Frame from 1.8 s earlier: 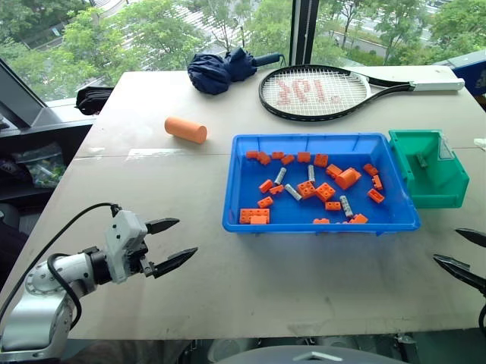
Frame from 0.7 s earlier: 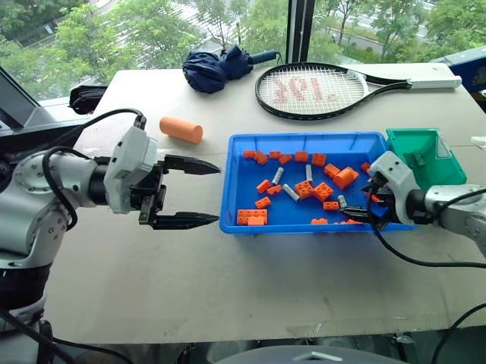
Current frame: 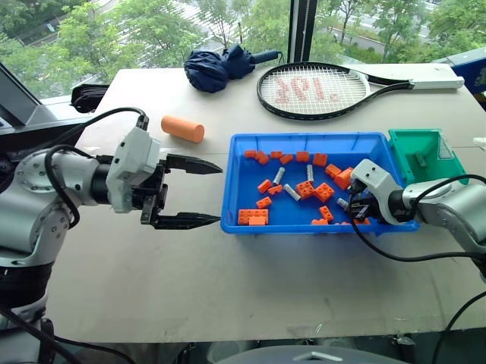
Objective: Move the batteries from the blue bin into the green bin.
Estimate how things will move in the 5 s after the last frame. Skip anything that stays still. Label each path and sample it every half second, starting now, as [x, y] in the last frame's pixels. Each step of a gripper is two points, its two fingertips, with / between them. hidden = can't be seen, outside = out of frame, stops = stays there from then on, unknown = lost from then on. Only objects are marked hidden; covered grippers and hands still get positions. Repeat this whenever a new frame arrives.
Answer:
gray battery: [345, 206] [416, 164] [428, 173] hidden hidden hidden hidden hidden hidden hidden hidden
gray battery: [310, 174] [308, 173] [305, 173] [305, 173] [305, 173] [301, 170] [300, 169] [316, 148] [390, 141] [403, 163] [400, 167]
gray battery: [292, 192] [290, 192] [287, 192] [287, 192] [287, 192] [283, 192] [280, 194] stops
gray battery: [279, 176] [277, 176] [274, 176] [274, 176] [274, 176] [270, 176] stops
left gripper: [223, 171]/[221, 218] [243, 137]/[248, 180] [241, 133]/[250, 171] [222, 151]/[231, 186] [205, 165]/[214, 199] [206, 160]/[215, 196] [207, 158]/[216, 194] [212, 149]/[222, 184] [233, 132]/[241, 171] [223, 147]/[230, 186] [209, 161]/[216, 199]
right gripper: [352, 199]/[344, 210] [419, 163]/[412, 170] [423, 150]/[416, 155] [359, 158]/[346, 163] [303, 166]/[283, 173] [309, 167]/[294, 172] [305, 168]/[295, 173] [322, 148]/[313, 154] [395, 142]/[387, 149] [358, 141]/[349, 145] [310, 169]/[294, 180]

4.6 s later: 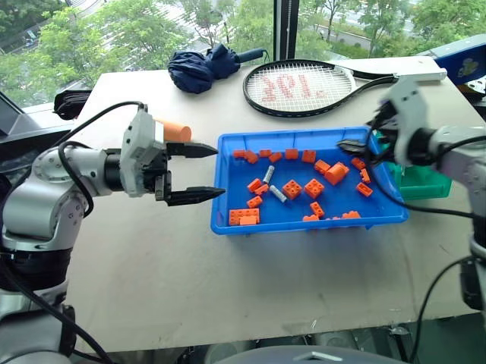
gray battery: [277, 193] [277, 193] [302, 184] [360, 161] [408, 151] hidden hidden hidden hidden hidden hidden
gray battery: [269, 174] [269, 174] [270, 174] [270, 174] [271, 174] [270, 174] [270, 174] [268, 176] [287, 175] [360, 143] [399, 154]
left gripper: [219, 152]/[226, 190] [206, 164]/[214, 201] [210, 164]/[217, 200] [229, 144]/[237, 182] [244, 128]/[253, 168] [222, 139]/[232, 176] [200, 149]/[212, 184] [197, 148]/[210, 182] [203, 144]/[215, 179] [226, 131]/[236, 170] [259, 126]/[265, 168]
right gripper: [345, 141]/[336, 144] [301, 176]/[283, 190] [306, 181]/[292, 194] [363, 158]/[351, 166] [412, 143]/[401, 150] [347, 152]/[330, 161] [283, 161]/[259, 172] [276, 171]/[257, 178] [291, 172]/[281, 171] [365, 143]/[356, 148] [409, 142]/[399, 146]

